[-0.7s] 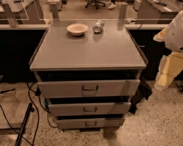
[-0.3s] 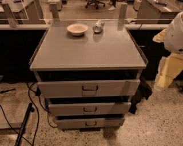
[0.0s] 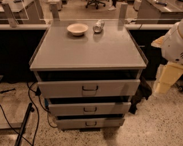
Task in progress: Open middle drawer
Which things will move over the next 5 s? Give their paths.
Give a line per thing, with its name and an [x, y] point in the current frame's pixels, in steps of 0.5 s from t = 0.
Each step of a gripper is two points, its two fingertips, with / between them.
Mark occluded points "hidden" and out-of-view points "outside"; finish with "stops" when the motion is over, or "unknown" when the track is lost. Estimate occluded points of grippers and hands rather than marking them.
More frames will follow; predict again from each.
robot gripper: [152, 44]/[157, 94] [143, 67]/[147, 114] [135, 80]/[138, 122] [130, 86]/[132, 126] [126, 93]/[129, 131] [121, 100]/[124, 136] [118, 104]/[121, 138] [116, 106]/[119, 139] [116, 105]/[119, 138] [115, 104]/[117, 135] [114, 102]/[116, 131]

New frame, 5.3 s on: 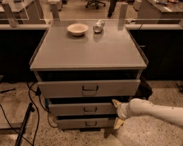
gray drawer with black handle: [90, 104] [90, 104] [90, 104] [90, 104] [90, 104] [90, 104] [90, 104] [90, 105] [90, 108] [90, 109] [90, 112]
robot gripper: [113, 100]/[116, 129] [112, 99]/[115, 126] [112, 98]/[114, 124] [112, 98]/[114, 124] [112, 98]/[115, 124] [112, 99]/[114, 124] [112, 99]/[116, 125] [113, 101]/[117, 128] [115, 105]/[120, 130] [115, 108]/[122, 134] [116, 112]/[125, 137]

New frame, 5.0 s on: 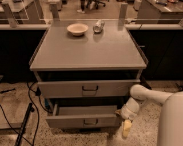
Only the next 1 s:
gray drawer with black handle: [90, 112] [90, 115] [90, 117]
robot gripper: [116, 112]/[125, 137] [115, 118]/[128, 139] [115, 121]/[130, 139]

